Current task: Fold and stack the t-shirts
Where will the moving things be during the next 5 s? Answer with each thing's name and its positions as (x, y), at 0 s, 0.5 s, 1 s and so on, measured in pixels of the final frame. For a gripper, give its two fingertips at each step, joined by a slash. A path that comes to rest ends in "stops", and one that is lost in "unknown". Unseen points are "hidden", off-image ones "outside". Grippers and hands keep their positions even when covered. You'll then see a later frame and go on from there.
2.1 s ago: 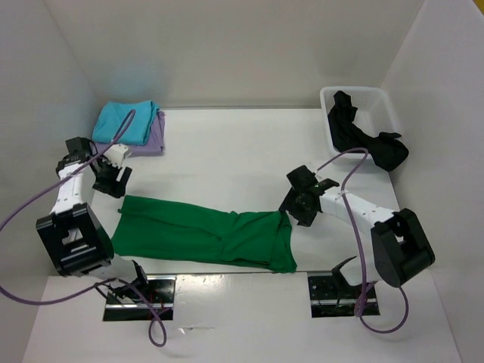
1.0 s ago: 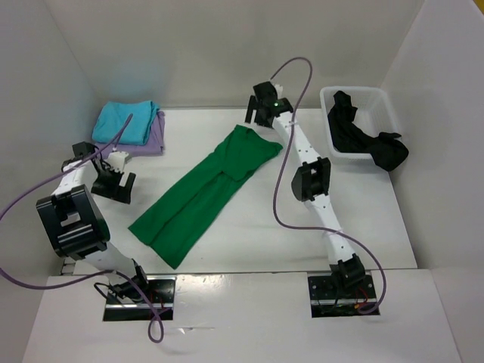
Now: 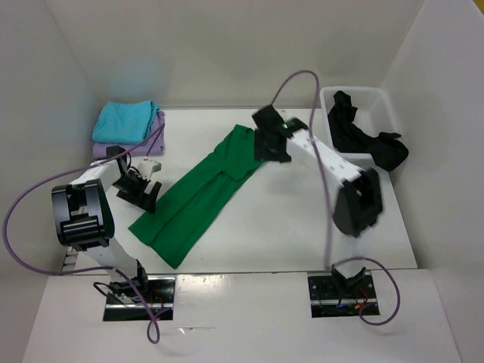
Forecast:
green t-shirt: (204, 194) (204, 194) (206, 191) (211, 183) (213, 181) (213, 181) (213, 181) (213, 181) (212, 181) (212, 181) (226, 194)
robot's left gripper: (137, 203)/(154, 211) (139, 198)/(157, 205) (138, 197)/(156, 205) (140, 197)/(158, 206) (150, 207)/(167, 218) (141, 196)/(160, 209) (140, 197)/(159, 210) (140, 197)/(159, 211) (140, 197)/(160, 211) (140, 196)/(160, 210) (166, 190)/(176, 213)
robot's right gripper: (262, 159)/(281, 160) (267, 157)/(287, 162) (268, 150)/(275, 153) (254, 117)/(273, 121) (243, 150)/(270, 148) (210, 250)/(229, 247) (206, 247)/(219, 247) (212, 242)/(224, 244) (209, 241)/(222, 243) (212, 241)/(212, 241) (249, 255)/(249, 255)

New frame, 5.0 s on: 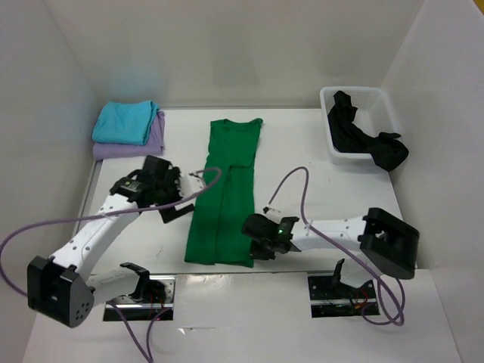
green t-shirt: (226, 194) (231, 197) (231, 197) (231, 197) (231, 197) (231, 190) (232, 177) (232, 169) stops
robot's left gripper: (170, 191)/(179, 214) (194, 222)/(181, 245) (203, 254)/(184, 263) (198, 261)/(185, 262) (201, 259)/(192, 260) (201, 258)/(201, 258) (211, 199)/(211, 199) (206, 176)/(206, 176) (208, 171)/(208, 172) (199, 162)/(201, 177) (197, 174)/(197, 197)
robot's right gripper: (252, 256)/(252, 256) (259, 257)/(272, 261) (259, 263)/(272, 266) (252, 262)/(265, 264) (249, 262)/(263, 264) (253, 266)/(253, 266) (259, 215)/(259, 215) (258, 179)/(258, 179) (257, 172)/(263, 173) (264, 162)/(265, 162) (250, 173)/(250, 173)

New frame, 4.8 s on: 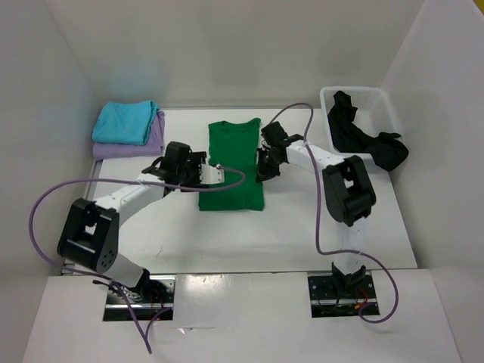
robot's left gripper: (195, 161)/(197, 182) (197, 196)/(194, 218) (199, 202)/(196, 224) (202, 210)/(201, 213) (200, 215)/(200, 215) (205, 208)/(198, 229) (214, 206)/(208, 225) (214, 214)/(214, 215) (215, 212)/(212, 219) (214, 213)/(210, 225) (217, 220)/(217, 220)
robot's right gripper: (257, 181)/(257, 181) (250, 172)/(257, 173) (257, 205)/(270, 208) (259, 208)/(259, 208) (269, 208)/(269, 208) (265, 209)/(278, 212) (261, 212)/(273, 216) (266, 212)/(267, 212) stops

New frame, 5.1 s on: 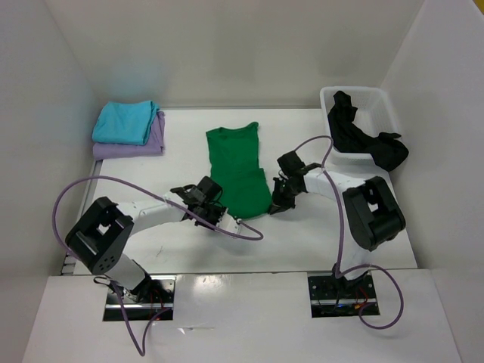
green t-shirt: (237, 172) (240, 198) (245, 212) (247, 204) (248, 195) (249, 190) (249, 190) (249, 190) (248, 190) (246, 191) (244, 192)
robot's left gripper: (215, 222)/(215, 222) (203, 233)/(203, 233) (208, 212)/(208, 212) (224, 177)/(224, 177) (229, 165)/(229, 165) (216, 142)/(224, 152) (206, 199)/(212, 208) (213, 202)/(219, 211) (220, 208)/(220, 208) (209, 202)/(209, 202) (201, 209)/(206, 215)
robot's right gripper: (270, 212)/(270, 212) (261, 241)/(261, 241) (270, 239)/(270, 239) (283, 212)/(283, 212) (285, 194)/(285, 194) (284, 169)/(292, 173) (262, 215)/(270, 218) (260, 214)/(269, 218) (263, 221)/(266, 222) (271, 220)/(271, 220) (272, 227)/(281, 230)

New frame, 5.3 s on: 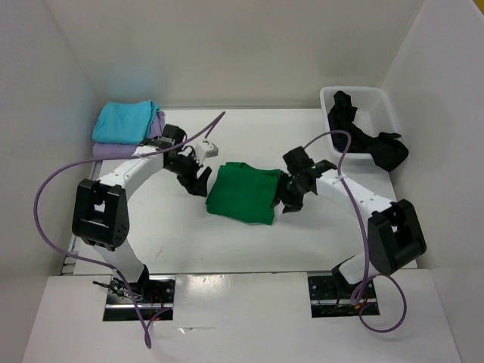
green t-shirt: (244, 193) (244, 193) (244, 193) (244, 193) (246, 174) (251, 171) (253, 172) (253, 172) (263, 182) (251, 183) (206, 156)
robot's left gripper: (198, 184)/(207, 196) (208, 165)/(220, 176) (217, 161)/(228, 172) (230, 170)/(230, 170) (232, 141)/(232, 141) (232, 138)/(241, 145) (218, 142)/(228, 150) (229, 158)/(239, 167) (244, 168)/(248, 172) (246, 182)/(246, 182) (182, 138)/(182, 138)
robot's right gripper: (272, 207)/(283, 211) (276, 180)/(287, 185) (275, 180)/(282, 183) (278, 183)/(278, 183) (280, 164)/(280, 164) (286, 163)/(295, 168) (282, 162)/(298, 170) (283, 170)/(300, 178) (287, 164)/(304, 172) (297, 158)/(314, 168) (306, 152)/(322, 163)

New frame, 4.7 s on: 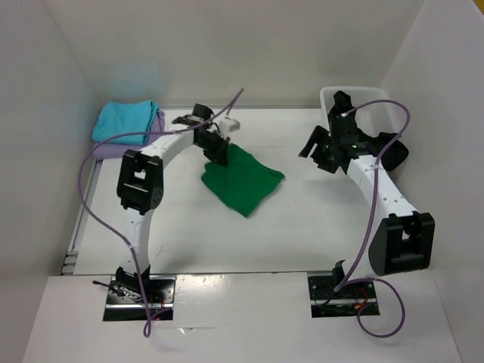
green t-shirt: (240, 179) (191, 145) (168, 130) (141, 121) (135, 123) stops
black t-shirt: (363, 137) (363, 137) (363, 137) (363, 137) (363, 137) (363, 137) (363, 137) (363, 137) (353, 135) (333, 131) (316, 129)
robot's left gripper: (226, 165)/(226, 165) (177, 132)/(177, 132) (156, 110)/(156, 110) (121, 103)/(121, 103) (98, 109)/(107, 113) (86, 109)/(102, 114) (150, 97)/(165, 111) (190, 158)/(200, 167) (188, 158)/(199, 167) (180, 149)/(193, 161) (153, 136)/(171, 147)
robot's right gripper: (301, 155)/(318, 165) (306, 152)/(323, 163) (309, 153)/(325, 164) (308, 155)/(325, 166) (306, 157)/(324, 168) (306, 157)/(325, 168) (347, 106)/(369, 121) (333, 120)/(353, 129) (345, 122)/(345, 122) (346, 46)/(346, 46) (315, 41)/(315, 41)

